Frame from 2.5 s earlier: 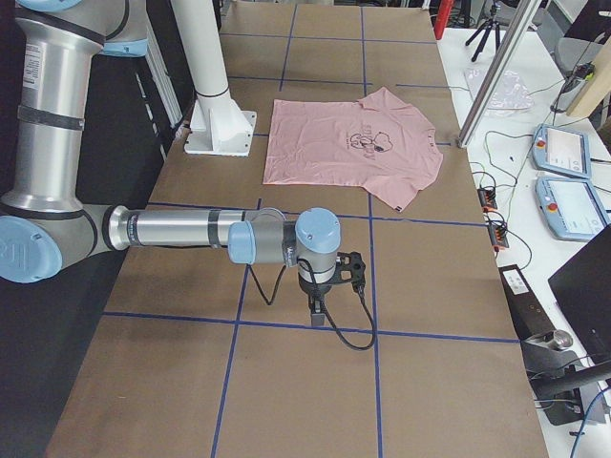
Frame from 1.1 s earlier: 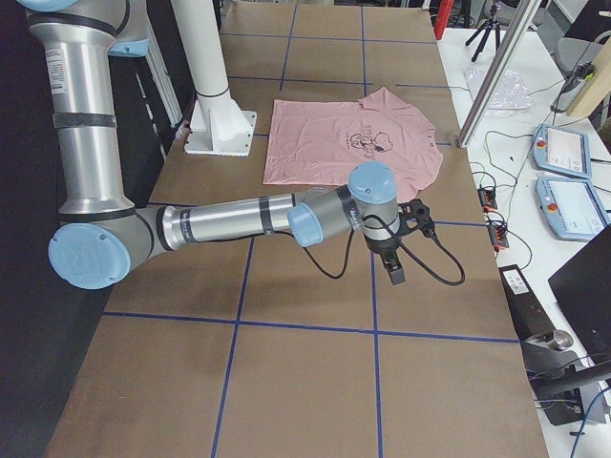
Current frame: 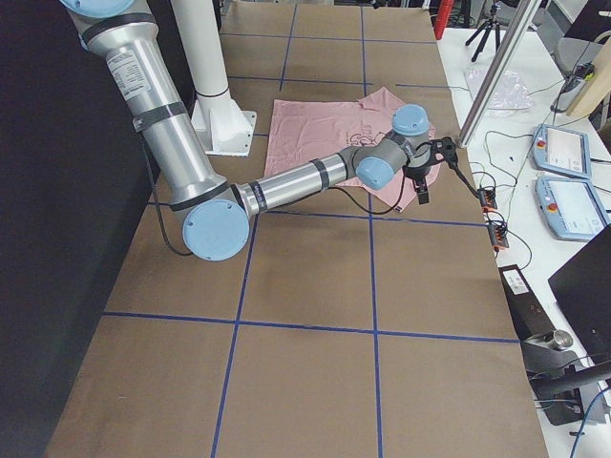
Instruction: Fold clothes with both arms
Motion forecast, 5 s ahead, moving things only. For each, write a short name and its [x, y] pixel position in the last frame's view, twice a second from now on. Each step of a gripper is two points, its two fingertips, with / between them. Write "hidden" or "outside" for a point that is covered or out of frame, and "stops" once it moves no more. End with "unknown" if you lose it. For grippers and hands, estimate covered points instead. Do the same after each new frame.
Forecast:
robot's left gripper: [386, 3]/[376, 10] [386, 5]/[375, 12] [386, 5]/[375, 12] [385, 5]/[375, 12] [385, 5]/[375, 12] [385, 5]/[374, 12] [385, 5]/[374, 13] [385, 5]/[374, 13] [385, 6]/[374, 13] [384, 16]/[375, 23] [383, 46]/[379, 52]
robot's right gripper: [416, 178]/[422, 202] [409, 180]/[410, 197] [404, 194]/[405, 208] [401, 199]/[402, 213] [401, 202]/[401, 214] [401, 208]/[401, 208] [405, 184]/[405, 185] [401, 155]/[401, 156] [396, 145]/[396, 151] [403, 136]/[405, 152] [418, 155]/[425, 174]

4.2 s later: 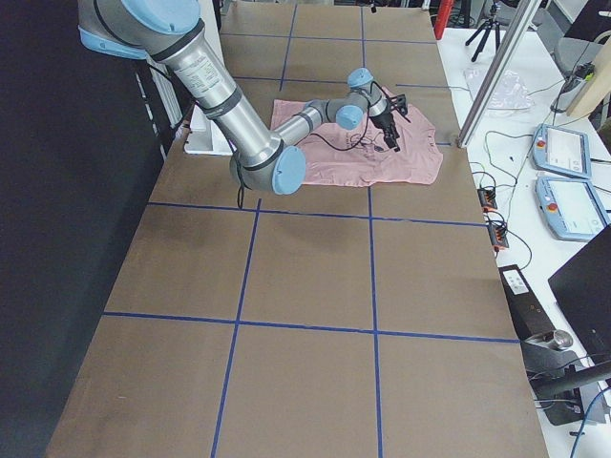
robot's left gripper: [384, 7]/[374, 15] [383, 29]/[376, 35] [386, 60]/[385, 66] [389, 80]/[388, 88] [386, 87]/[386, 93] [385, 89]/[385, 92] [386, 89]/[386, 90] [389, 91]/[389, 91] [387, 104]/[388, 106] [385, 98]/[385, 109] [369, 82]/[367, 92]
robot's right gripper: [397, 139]/[398, 151] [411, 140]/[415, 158] [418, 173]/[427, 194] [414, 186]/[424, 208] [413, 186]/[424, 209] [414, 186]/[424, 209] [414, 186]/[424, 209] [414, 186]/[424, 209] [414, 186]/[424, 209] [412, 179]/[420, 202] [378, 162]/[380, 185]

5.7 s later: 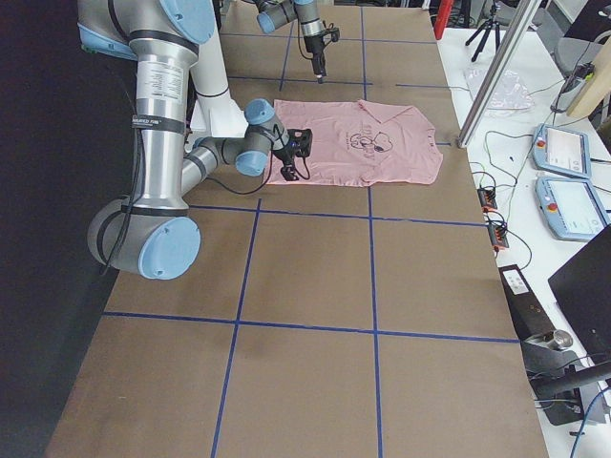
robot's left gripper: [323, 78]/[320, 85] [298, 92]/[298, 98] [287, 95]/[286, 102] [280, 99]/[280, 105] [279, 101]/[278, 105] [278, 102]/[277, 106] [277, 103]/[277, 104] [277, 104]/[277, 104] [279, 104]/[279, 104] stops
robot's right gripper: [300, 158]/[297, 179] [284, 160]/[280, 178] [283, 161]/[279, 178] [282, 160]/[278, 176] [281, 159]/[277, 176] [281, 159]/[277, 176] [280, 159]/[276, 176] [279, 160]/[274, 176] [273, 168]/[270, 179] [272, 175]/[269, 185] [272, 177]/[269, 186]

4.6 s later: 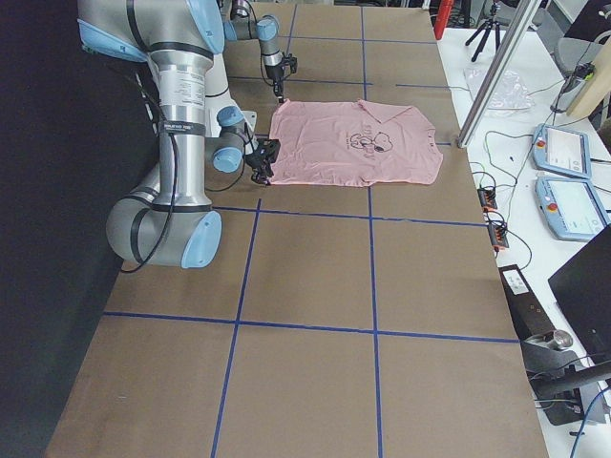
pink T-shirt: [350, 144] [350, 144] [350, 144] [350, 144] [349, 140] [344, 132] [348, 137] [353, 142] [361, 144] [366, 144] [366, 145]
robot's left gripper: [282, 104]/[282, 104] [283, 103]/[283, 103] [284, 103]/[284, 103] [284, 103]/[284, 103] [286, 93]/[285, 94] [287, 57]/[287, 58] [297, 52]/[297, 52] [337, 64]/[337, 64] [367, 76]/[367, 76] [389, 89]/[389, 89] [399, 88]/[398, 95]
robot's right gripper: [272, 176]/[269, 185] [272, 177]/[269, 186] [271, 179]/[269, 186] [270, 180]/[269, 180] [269, 168]/[269, 168] [263, 128]/[263, 129] [268, 112]/[268, 112] [306, 121]/[306, 121] [351, 141]/[351, 141] [388, 164]/[388, 164] [407, 182]/[407, 190]

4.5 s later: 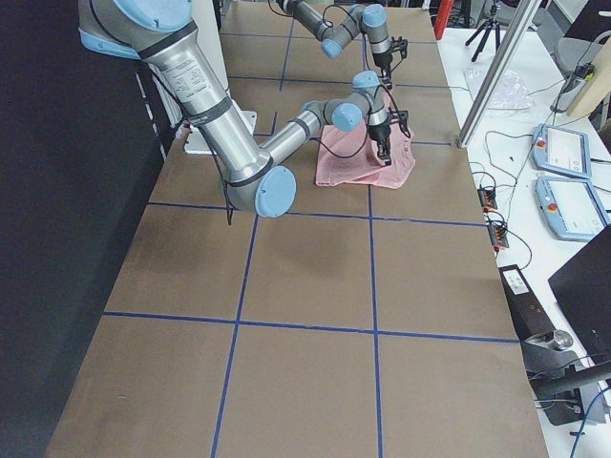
pink T-shirt: [366, 144] [366, 145] [367, 146] [367, 146] [366, 145] [365, 144] [365, 143] [369, 129] [375, 123] [382, 120] [388, 118]
robot's left gripper: [389, 89]/[389, 89] [399, 88]/[398, 95] [388, 76]/[384, 88] [350, 87]/[346, 96] [337, 100]/[335, 108] [335, 105]/[334, 108] [339, 101]/[339, 101] [373, 83]/[373, 83] [405, 82]/[405, 82] [413, 74]/[411, 81] [411, 60]/[405, 73]
robot's right gripper: [388, 164]/[388, 165] [407, 182]/[407, 190] [401, 169]/[403, 185] [397, 165]/[399, 183] [397, 165]/[399, 182] [397, 165]/[399, 182] [397, 165]/[399, 182] [397, 165]/[399, 182] [397, 165]/[399, 182] [393, 154]/[393, 172] [374, 136]/[370, 149]

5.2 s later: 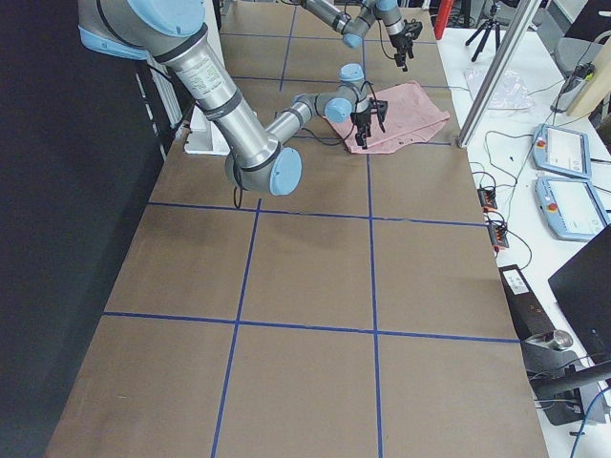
pink T-shirt: [388, 118] [388, 118] [388, 118] [386, 120] [384, 121] [381, 124] [367, 129] [353, 135] stops
robot's left gripper: [410, 60]/[405, 72] [410, 60]/[404, 72] [410, 60]/[404, 72] [410, 60]/[404, 72] [410, 60]/[404, 72] [408, 62]/[402, 73] [388, 74]/[384, 82] [333, 88]/[330, 95] [297, 104]/[297, 110] [293, 109]/[293, 112] [289, 110]/[289, 114]
robot's right gripper: [369, 137]/[365, 149] [362, 143]/[360, 152] [360, 145]/[358, 153] [359, 149]/[358, 151] [359, 147]/[359, 148] [345, 145]/[345, 146] [310, 140]/[310, 141] [298, 140]/[297, 141] stops

